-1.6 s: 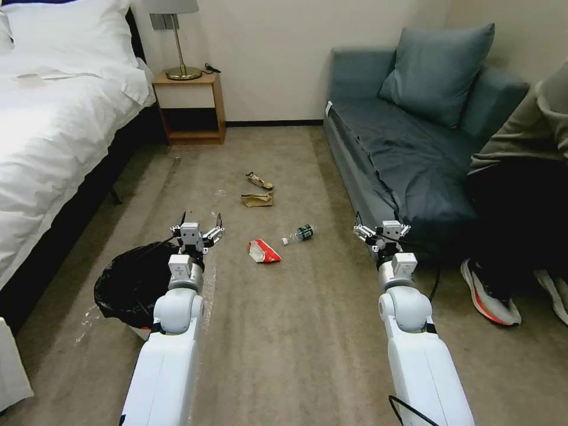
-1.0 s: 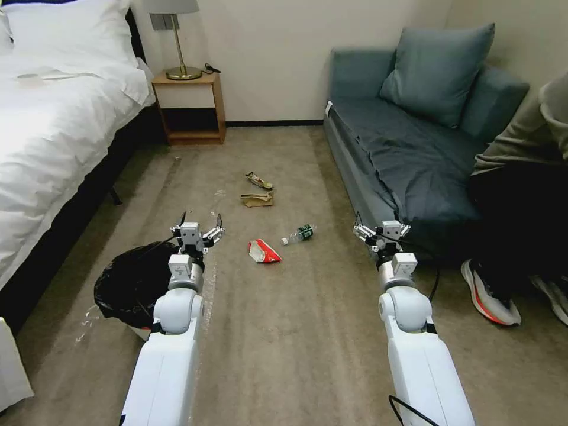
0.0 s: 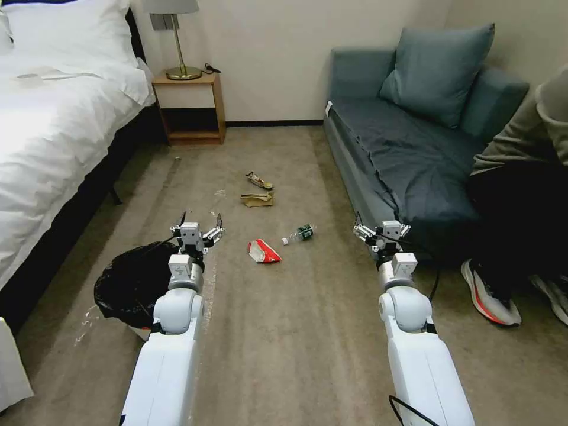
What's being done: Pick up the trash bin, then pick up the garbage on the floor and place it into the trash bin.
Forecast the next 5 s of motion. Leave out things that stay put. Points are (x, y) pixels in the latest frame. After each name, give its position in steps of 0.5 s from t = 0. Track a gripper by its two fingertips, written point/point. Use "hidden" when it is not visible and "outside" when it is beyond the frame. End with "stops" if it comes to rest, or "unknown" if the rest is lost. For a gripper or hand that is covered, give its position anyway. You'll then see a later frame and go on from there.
robot's left gripper: (184, 217)/(220, 217) (169, 217)/(207, 217) (133, 218)/(178, 217) (118, 244)/(162, 237) (76, 304)/(115, 274) (81, 319)/(110, 285) (99, 326)/(126, 294) (111, 318)/(127, 298) (116, 312)/(120, 307) (114, 313)/(115, 312) (94, 287)/(95, 287)
robot's right gripper: (393, 213)/(358, 214) (412, 215)/(374, 214) (459, 217)/(413, 216) (421, 226)/(382, 231) (404, 234)/(366, 242) (402, 236)/(364, 246) (398, 239)/(360, 250) (390, 244)/(353, 256) (388, 245)/(352, 256) (388, 245)/(351, 257) (400, 244)/(362, 250)

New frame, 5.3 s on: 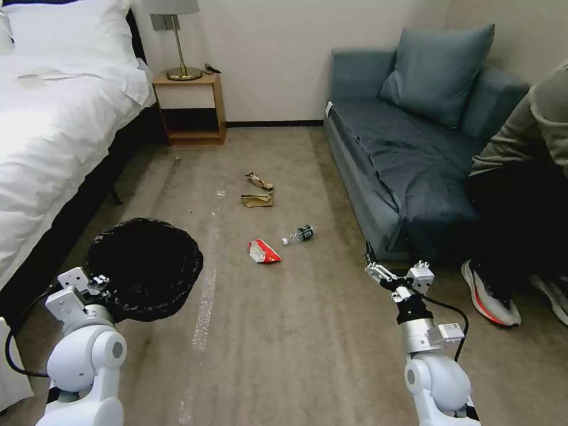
white trash bin with black liner: (144, 270) (137, 269) (138, 272) (139, 269) (139, 269) (139, 270) (138, 271) (138, 272) (141, 276) (147, 262) (153, 262)
crumpled red and white paper cup: (264, 252) (264, 252) (264, 252) (263, 265) (262, 285) (261, 305) (260, 325) (258, 358) stops
clear plastic bottle with green label: (300, 234) (300, 234) (300, 234) (301, 247) (302, 264) (304, 282) (305, 299) (308, 328) stops
robot's left gripper: (93, 275)/(94, 274) (83, 275)/(84, 275) (85, 278)/(86, 277) (87, 276)/(89, 275) (87, 274)/(89, 274) (88, 277)/(89, 277) (87, 277)/(88, 276) (87, 278)/(88, 277) (92, 281)/(93, 280) (96, 264)/(97, 264) (104, 263)/(105, 263)
robot's right gripper: (406, 243)/(368, 244) (409, 247)/(370, 249) (408, 250)/(369, 252) (405, 253)/(366, 256) (403, 253)/(365, 256) (401, 255)/(363, 259) (399, 256)/(362, 260) (398, 254)/(359, 260) (362, 246)/(327, 260) (289, 286)/(264, 308) (270, 329)/(250, 356)

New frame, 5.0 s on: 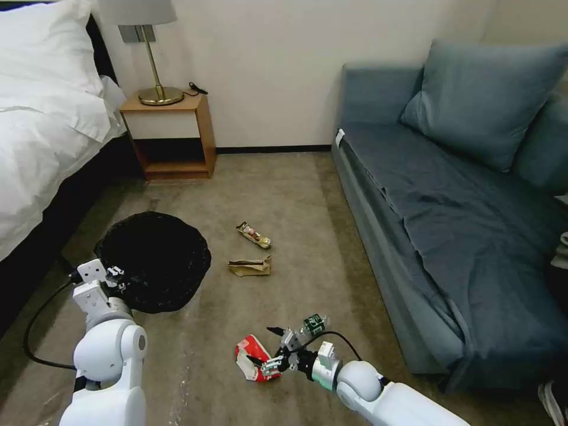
white trash bin with black liner: (153, 262) (150, 267) (148, 272) (149, 273) (148, 273) (147, 272) (150, 268) (153, 265) (157, 265) (162, 265) (163, 264)
crumpled red and white paper cup: (257, 359) (257, 359) (257, 359) (257, 359) (255, 361) (251, 363) (246, 300) (241, 237) (210, 241) (179, 246) (165, 267)
robot's left gripper: (104, 263)/(105, 263) (102, 270)/(103, 270) (98, 277)/(100, 276) (101, 277)/(102, 276) (100, 276)/(101, 276) (100, 276)/(101, 276) (104, 271)/(105, 271) (106, 269)/(107, 269) (108, 269)/(109, 268) (115, 267)/(116, 266) (118, 267)/(119, 266)
robot's right gripper: (270, 329)/(250, 356) (250, 341)/(228, 366) (250, 340)/(228, 361) (250, 351)/(228, 373) (249, 361)/(238, 373) (247, 364)/(247, 365) (242, 320)/(241, 320) (239, 237)/(239, 237) (189, 234)/(189, 234) (170, 237)/(170, 237) (163, 259)/(161, 261)

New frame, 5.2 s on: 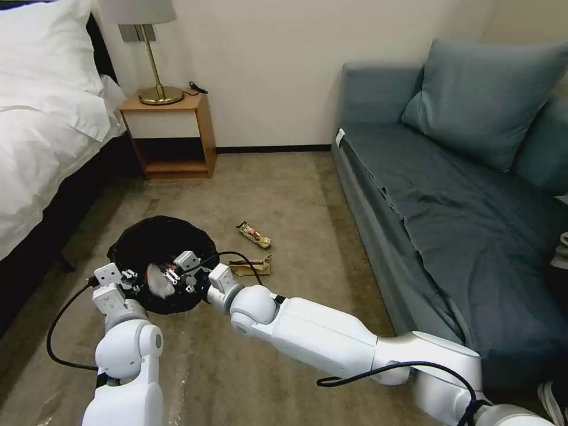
robot's right gripper: (165, 257)/(156, 265) (176, 239)/(150, 259) (222, 197)/(189, 214) (260, 223)/(229, 231) (303, 274)/(274, 278) (317, 305)/(287, 305) (327, 313)/(297, 306) (325, 342)/(296, 329) (318, 331)/(291, 317) (324, 331)/(297, 317) (324, 332)/(303, 321)

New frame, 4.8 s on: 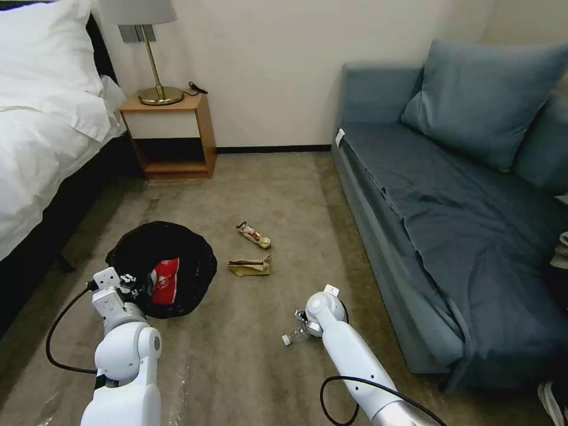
white trash bin with black liner: (162, 269) (162, 269) (162, 270) (163, 273) (165, 274) (168, 272) (173, 272) (175, 272) (176, 272) (176, 263) (179, 260)
crumpled red and white paper cup: (163, 281) (164, 281) (165, 282) (166, 285) (168, 285) (171, 283) (176, 282) (176, 284) (175, 283) (176, 275) (180, 272)
clear plastic bottle with green label: (307, 329) (308, 331) (309, 318) (284, 260) (234, 225) (201, 228) (201, 249) (196, 259) (192, 274) (193, 272) (196, 270)
robot's left gripper: (116, 273)/(117, 272) (115, 272)/(116, 272) (116, 273)/(117, 273) (117, 277)/(118, 277) (120, 277)/(121, 277) (125, 276)/(126, 275) (131, 275)/(132, 274) (133, 275)/(134, 275) (134, 275)/(135, 275) (132, 264)/(133, 264) (136, 260)/(136, 260)
robot's right gripper: (326, 332)/(300, 318) (317, 330)/(305, 324) (315, 325)/(310, 323) (294, 254)/(289, 253) (237, 211)/(231, 211) (205, 220)/(198, 220) (205, 239)/(199, 240) (205, 243)/(185, 248) (212, 243)/(176, 252) (251, 212)/(215, 214) (336, 220)/(303, 217)

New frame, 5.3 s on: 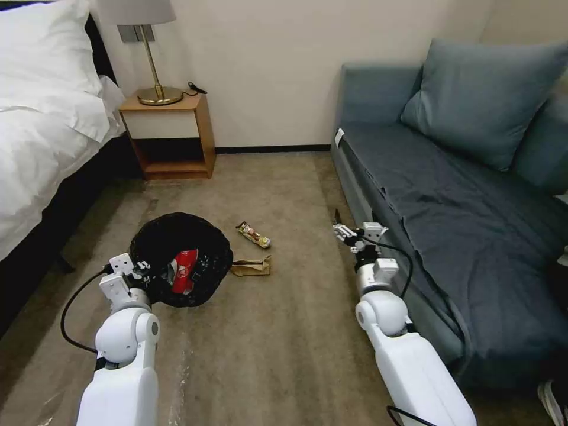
robot's left gripper: (137, 259)/(138, 258) (136, 261)/(137, 260) (132, 264)/(133, 264) (129, 263)/(130, 263) stops
robot's right gripper: (372, 213)/(337, 212) (367, 225)/(333, 228) (366, 228)/(332, 231) (370, 231)/(336, 234) (367, 234)/(334, 237) (366, 234)/(333, 237) (365, 235)/(331, 238) (366, 237)/(332, 240) stops

